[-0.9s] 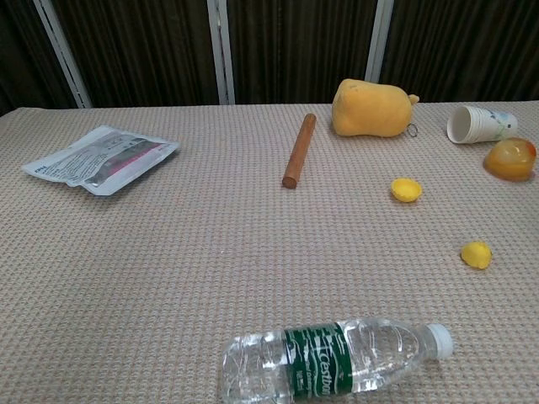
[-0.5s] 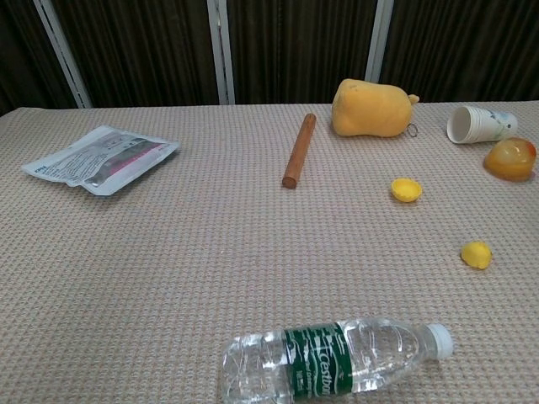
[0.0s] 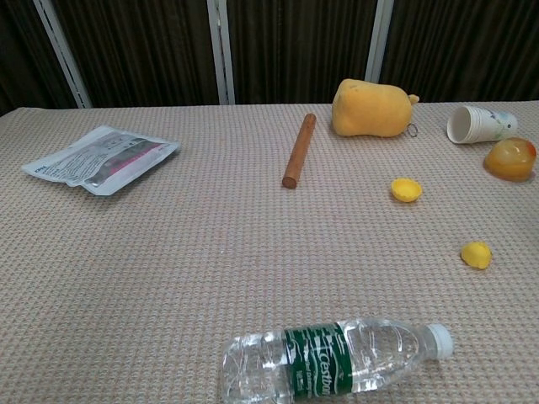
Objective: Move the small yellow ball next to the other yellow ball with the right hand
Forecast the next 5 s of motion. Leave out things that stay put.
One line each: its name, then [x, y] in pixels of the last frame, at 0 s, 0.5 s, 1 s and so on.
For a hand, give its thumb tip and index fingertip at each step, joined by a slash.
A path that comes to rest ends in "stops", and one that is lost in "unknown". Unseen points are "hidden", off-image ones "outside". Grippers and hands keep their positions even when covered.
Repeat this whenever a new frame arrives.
small yellow ball-shaped toy chick: [476, 254] [476, 254] [476, 254] [476, 254] [476, 254] [476, 254] [476, 254] [475, 253] [474, 251] [473, 239] [469, 218]
right robot hand: outside outside [500, 274]/[483, 199] [473, 288]/[461, 228] [472, 283]/[462, 233] [483, 273]/[476, 232] [487, 271]/[491, 246] [494, 264]/[497, 240] [484, 259]/[482, 232] [476, 252]/[473, 226] [471, 231]/[470, 205]

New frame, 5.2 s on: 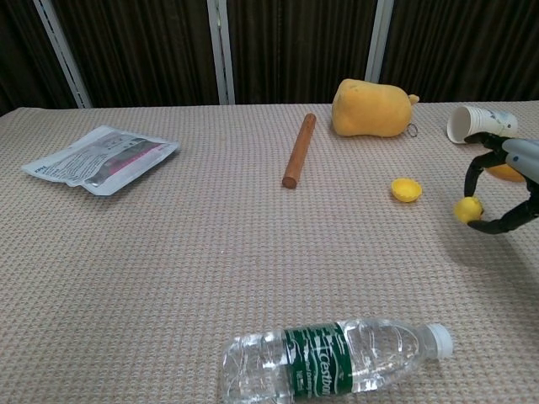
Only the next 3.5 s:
small yellow ball-shaped toy chick: [467, 210] [405, 177] [389, 180] [393, 184] [396, 187] [402, 186] [409, 183] [408, 182]
right robot hand: [469, 223]/[468, 196] [406, 191]/[404, 164] [391, 192]/[388, 167] [395, 194]/[393, 171] [398, 197]/[395, 175] [403, 195]/[401, 174] [417, 193]/[410, 164] [432, 189]/[408, 134]

